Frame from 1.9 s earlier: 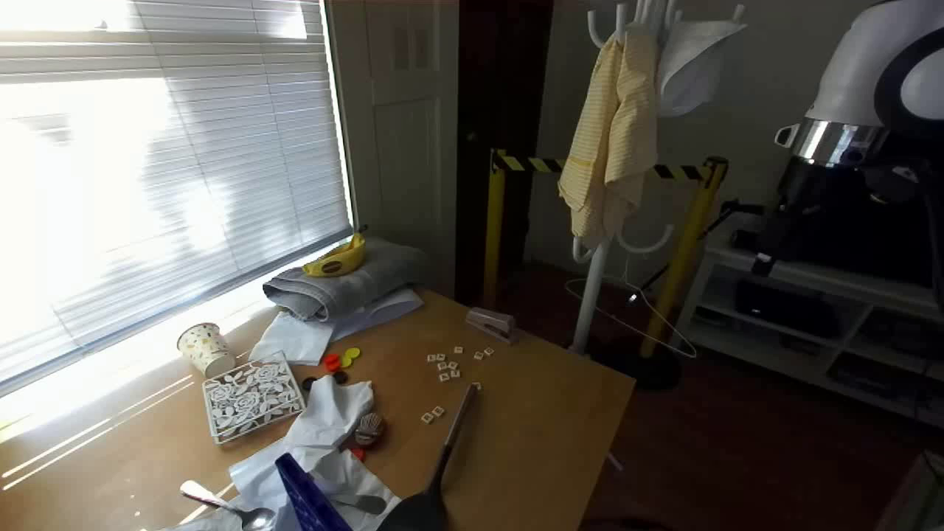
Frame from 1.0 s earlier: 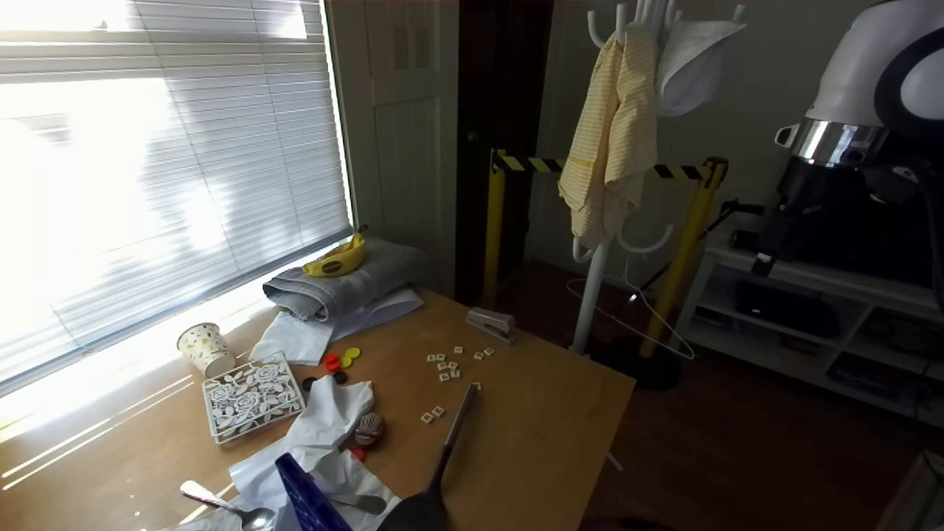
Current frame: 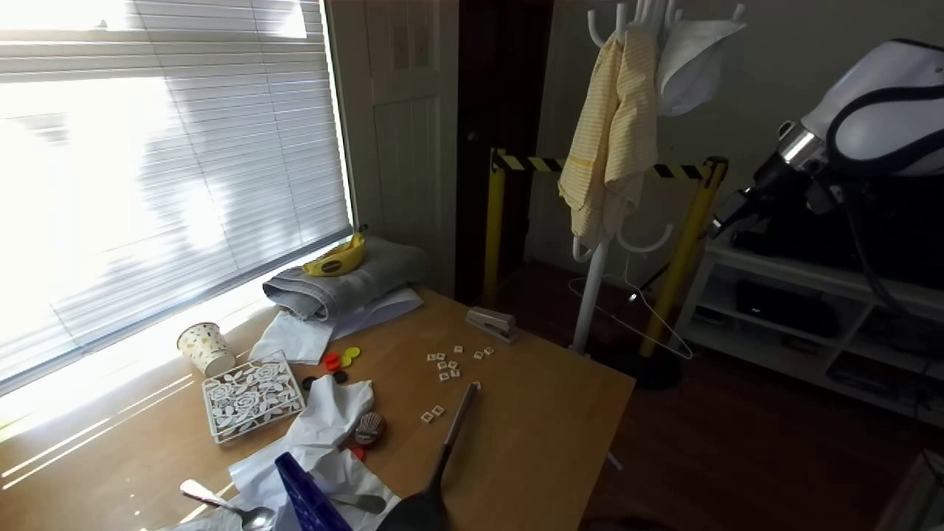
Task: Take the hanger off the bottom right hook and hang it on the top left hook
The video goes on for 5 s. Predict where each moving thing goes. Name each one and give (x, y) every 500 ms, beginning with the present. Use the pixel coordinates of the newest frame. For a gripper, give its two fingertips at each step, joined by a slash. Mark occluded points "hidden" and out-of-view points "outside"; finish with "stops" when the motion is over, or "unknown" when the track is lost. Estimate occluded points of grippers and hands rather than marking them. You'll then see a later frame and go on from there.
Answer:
white wire hanger: (631, 304) (631, 304) (631, 304) (631, 304) (631, 304) (631, 304) (631, 304) (631, 304) (627, 296) (641, 279) (644, 285)
gripper: (739, 231)/(711, 236) (722, 253)/(691, 259) (719, 256)/(688, 262) (708, 282)/(680, 292) (696, 296)/(670, 307) (681, 307)/(654, 319) (665, 313)/(648, 320) (655, 317)/(652, 318) (651, 311)/(650, 311) (667, 285)/(666, 285) (671, 299)/(670, 299)

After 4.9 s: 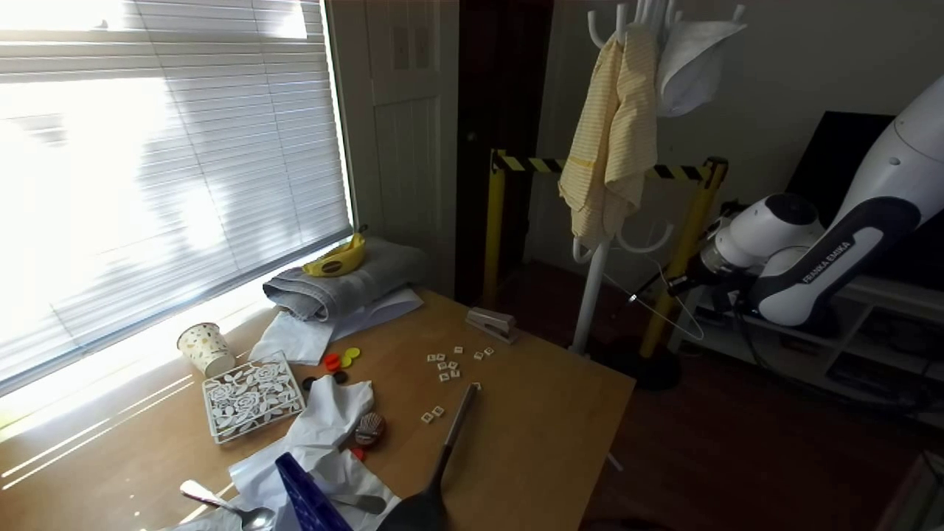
white wire hanger: (643, 283) (646, 291) (647, 290) (648, 289) (654, 319) (671, 373) (701, 371) (715, 350) (727, 328) (700, 302) (668, 276)
gripper: (670, 294)/(670, 294) (673, 301)/(672, 301) (666, 288)/(665, 288) (673, 287)/(672, 287) (683, 329)/(682, 329) (700, 388)/(700, 389) (738, 384)/(737, 385) (780, 369)/(780, 370) (794, 334)/(794, 335) (787, 330)/(787, 331) (751, 299)/(751, 299)

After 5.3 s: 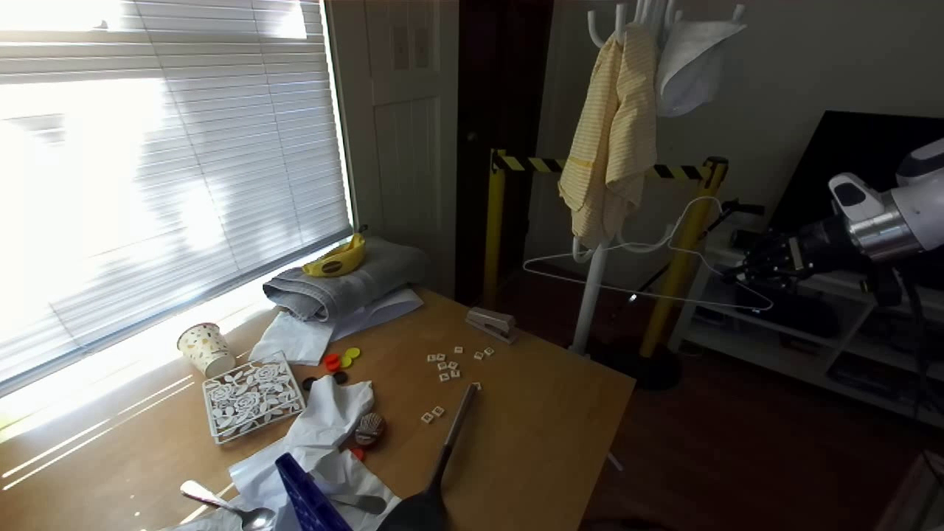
white wire hanger: (651, 263) (639, 250) (582, 202) (550, 79) (575, 52) (571, 125) (571, 134) (567, 98) (571, 80) (558, 89) (545, 48)
gripper: (723, 281)/(723, 282) (717, 273)/(718, 274) (654, 239)/(654, 240) (622, 121)/(622, 121) (631, 94)/(630, 94) (609, 160)/(608, 159) (608, 164)/(608, 164) (626, 136)/(626, 135) (630, 115)/(630, 115) (608, 113)/(608, 112) (595, 63)/(595, 63)

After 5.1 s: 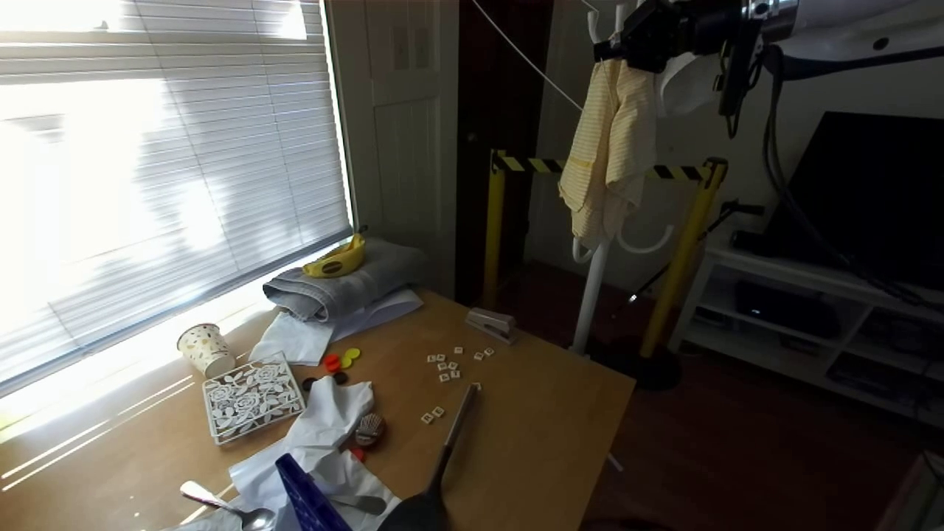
white wire hanger: (541, 35) (543, 60) (554, 75) (614, 125) (583, 125) (589, 120) (601, 112) (608, 110) (612, 112) (600, 91) (629, 112)
gripper: (595, 57)/(595, 56) (581, 70)/(580, 68) (572, 82)/(572, 81) (584, 121)/(573, 110) (610, 168)/(586, 174) (611, 179)/(583, 198) (622, 106)/(582, 132) (633, 93)/(589, 113) (631, 104)/(598, 104) (631, 91)/(615, 71) (625, 104)/(624, 70)

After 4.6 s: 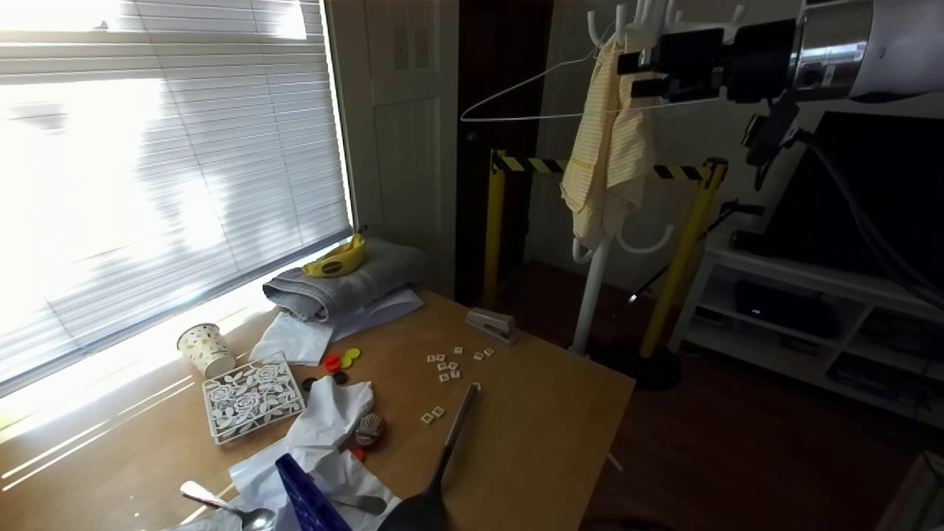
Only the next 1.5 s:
white wire hanger: (597, 86) (637, 119) (609, 125) (607, 126)
gripper: (631, 89)/(619, 66) (624, 110)/(621, 77) (618, 118)/(608, 93) (602, 153)/(586, 143)

